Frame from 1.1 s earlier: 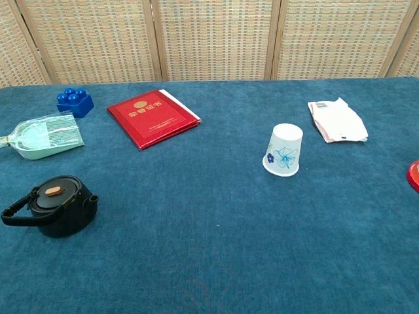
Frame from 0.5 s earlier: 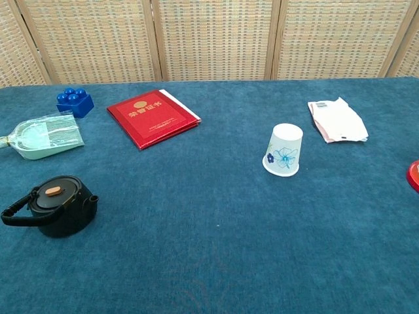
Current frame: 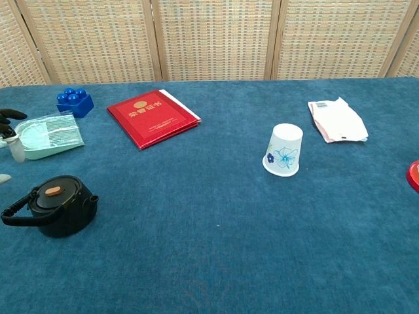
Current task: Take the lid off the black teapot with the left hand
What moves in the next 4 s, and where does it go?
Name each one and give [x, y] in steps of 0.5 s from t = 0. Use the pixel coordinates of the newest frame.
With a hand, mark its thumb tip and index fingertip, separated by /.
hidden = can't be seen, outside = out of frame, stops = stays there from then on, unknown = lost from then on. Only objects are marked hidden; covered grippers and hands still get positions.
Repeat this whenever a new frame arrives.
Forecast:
black teapot lid with wooden knob: [56, 194] [56, 194] [56, 194] [56, 194] [55, 191] [73, 141] [124, 156] [124, 188] [124, 188]
left robot hand: [10, 177]/[21, 161] [35, 188]/[45, 175] [45, 195]/[53, 183] [51, 196]/[57, 186] [53, 192]/[57, 182] [71, 141]/[73, 132] [122, 157]/[124, 149] [125, 179]/[143, 137] [52, 123]/[72, 54]

